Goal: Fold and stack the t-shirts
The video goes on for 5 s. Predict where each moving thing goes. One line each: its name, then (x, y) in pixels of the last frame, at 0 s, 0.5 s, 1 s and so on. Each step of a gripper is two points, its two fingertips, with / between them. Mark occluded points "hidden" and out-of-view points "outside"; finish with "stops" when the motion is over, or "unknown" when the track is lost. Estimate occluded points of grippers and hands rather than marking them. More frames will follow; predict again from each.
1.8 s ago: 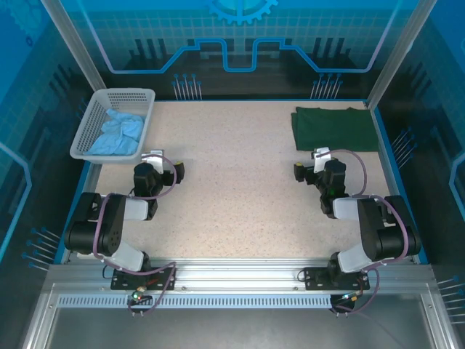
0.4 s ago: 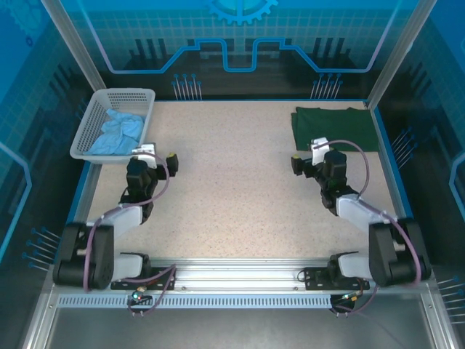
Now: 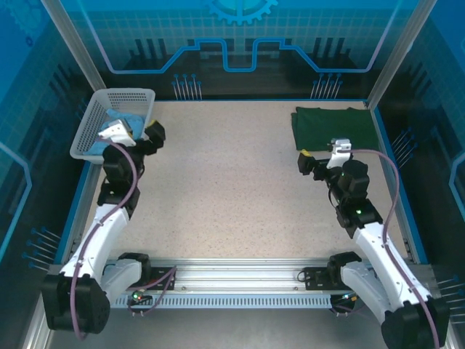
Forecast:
light blue t-shirt: (118, 135) (118, 135) (118, 135) (120, 135) (120, 134) (118, 127) (147, 106) (201, 138) (225, 167) stops
robot's left gripper: (131, 130)/(154, 121) (122, 112)/(142, 95) (123, 135)/(141, 120) (125, 134)/(140, 122) (127, 146)/(136, 134) (123, 130)/(123, 129) (121, 59)/(121, 58) (172, 94)/(197, 85) (182, 182)/(202, 175) (203, 231)/(221, 221) (213, 224)/(226, 216)
robot's right gripper: (305, 151)/(332, 149) (280, 165)/(301, 167) (228, 190)/(246, 183) (226, 191)/(243, 184) (226, 191)/(243, 185) (226, 191)/(242, 185) (226, 191)/(242, 184) (240, 184)/(259, 180) (277, 187)/(298, 193) (296, 173)/(308, 181) (299, 161)/(307, 166)

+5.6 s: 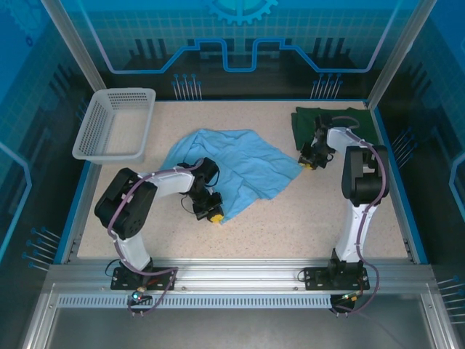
light blue t-shirt: (227, 168) (227, 161) (217, 143) (218, 159) (229, 149) (243, 129) (235, 176) (235, 176) (222, 169) (210, 162) (204, 162)
robot's left gripper: (220, 220)/(220, 220) (217, 190)/(218, 190) (191, 90)/(191, 90) (175, 116)/(175, 116) (202, 90)/(202, 90) (189, 130)/(191, 130) (163, 178)/(185, 173) (183, 207)/(202, 195) (176, 214)/(194, 196) (148, 213)/(167, 193) (162, 223)/(177, 207)
robot's right gripper: (301, 165)/(305, 167) (297, 162)/(297, 162) (293, 78)/(293, 78) (299, 102)/(299, 102) (292, 76)/(292, 76) (306, 112)/(306, 112) (302, 184)/(316, 192) (285, 191)/(296, 196) (254, 206)/(261, 210) (173, 201)/(183, 205) (243, 150)/(254, 158)

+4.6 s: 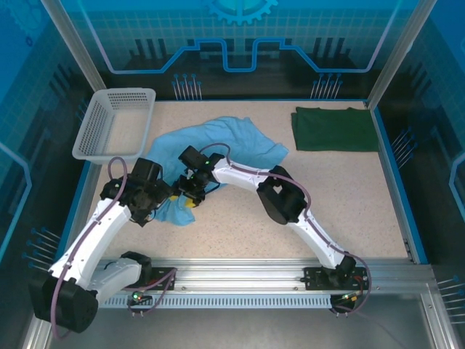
light blue t-shirt: (208, 161) (203, 162) (202, 162) (201, 162) (201, 162) (201, 162) (201, 162) (202, 162) (207, 162) (212, 162) (218, 165)
robot's left gripper: (147, 214)/(166, 194) (164, 226)/(178, 211) (188, 231)/(193, 214) (188, 232)/(191, 216) (188, 231)/(190, 220) (184, 228)/(186, 218) (187, 227)/(190, 216) (190, 227)/(193, 217) (191, 225)/(191, 225) (186, 204)/(186, 204) (174, 176)/(174, 176)
robot's right gripper: (173, 200)/(185, 205) (257, 144)/(266, 153) (287, 145)/(293, 149) (286, 146)/(291, 149) (286, 149)/(289, 150) (286, 150)/(286, 150) (286, 150)/(286, 150) (285, 150)/(286, 150) (285, 151)/(285, 151) (291, 149)/(291, 149) (311, 128)/(311, 129)

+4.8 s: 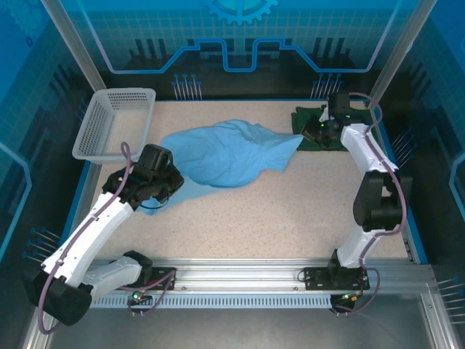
light blue t-shirt: (216, 159) (220, 173) (226, 126) (246, 108) (250, 170) (251, 186) (253, 187) (251, 183) (239, 169) (236, 165) (236, 165)
robot's left gripper: (179, 182)/(179, 182) (156, 211)/(156, 211) (185, 94)/(185, 94) (163, 90)/(163, 90) (158, 193)/(158, 193) (158, 216)/(171, 205) (186, 189)/(199, 180) (184, 175)/(197, 169) (179, 143)/(194, 134) (165, 150)/(183, 136) (152, 221)/(163, 207)
robot's right gripper: (304, 135)/(304, 135) (322, 160)/(322, 160) (325, 86)/(325, 86) (361, 81)/(361, 82) (321, 208)/(322, 208) (330, 226)/(331, 227) (328, 170)/(341, 177) (269, 173)/(280, 177) (248, 149)/(260, 156) (271, 145)/(287, 156) (308, 211)/(321, 225)

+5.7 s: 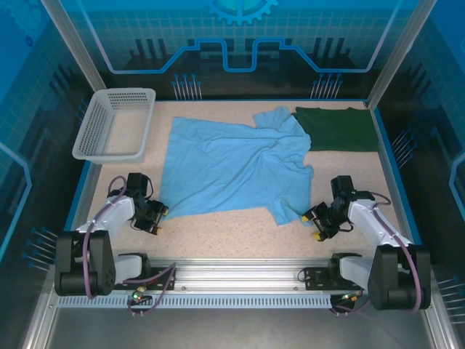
light blue t-shirt: (236, 165) (236, 166) (236, 166) (236, 167) (238, 169) (243, 177) (243, 162) stops
robot's left gripper: (159, 228)/(165, 216) (160, 228)/(164, 218) (162, 221)/(163, 219) (163, 213)/(163, 213) (159, 210)/(159, 209) (157, 216)/(157, 216) (158, 177)/(158, 177) (163, 158)/(169, 152) (169, 168)/(176, 162) (180, 181)/(183, 178) (174, 185)/(179, 180)
robot's right gripper: (304, 221)/(312, 234) (305, 213)/(313, 226) (311, 212)/(318, 226) (308, 218)/(313, 230) (313, 227)/(313, 227) (323, 241)/(323, 241) (316, 186)/(317, 186) (300, 153)/(304, 155) (302, 158)/(310, 164) (281, 189)/(289, 194) (294, 189)/(305, 198)

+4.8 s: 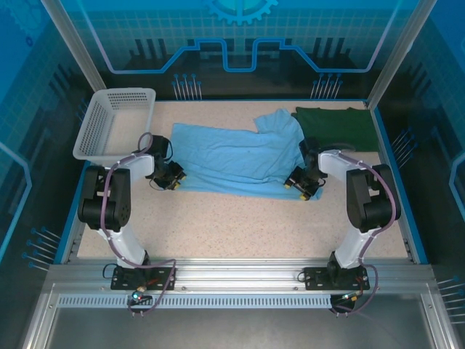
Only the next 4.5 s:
light blue t-shirt: (245, 158) (246, 163) (253, 180) (253, 181) (252, 182) (239, 187) (231, 190) stops
robot's left gripper: (178, 185)/(182, 180) (172, 190)/(177, 186) (160, 212)/(167, 206) (181, 185)/(186, 182) (194, 199)/(199, 197) (179, 209)/(185, 205) (168, 204)/(181, 196) (259, 189)/(273, 197) (275, 204)/(284, 215) (272, 207)/(278, 215)
robot's right gripper: (289, 189)/(299, 196) (295, 193)/(308, 204) (300, 209)/(316, 221) (295, 187)/(313, 198) (258, 196)/(275, 200) (235, 196)/(252, 198) (241, 179)/(259, 183) (301, 210)/(308, 215) (301, 217)/(307, 222) (301, 218)/(307, 223)

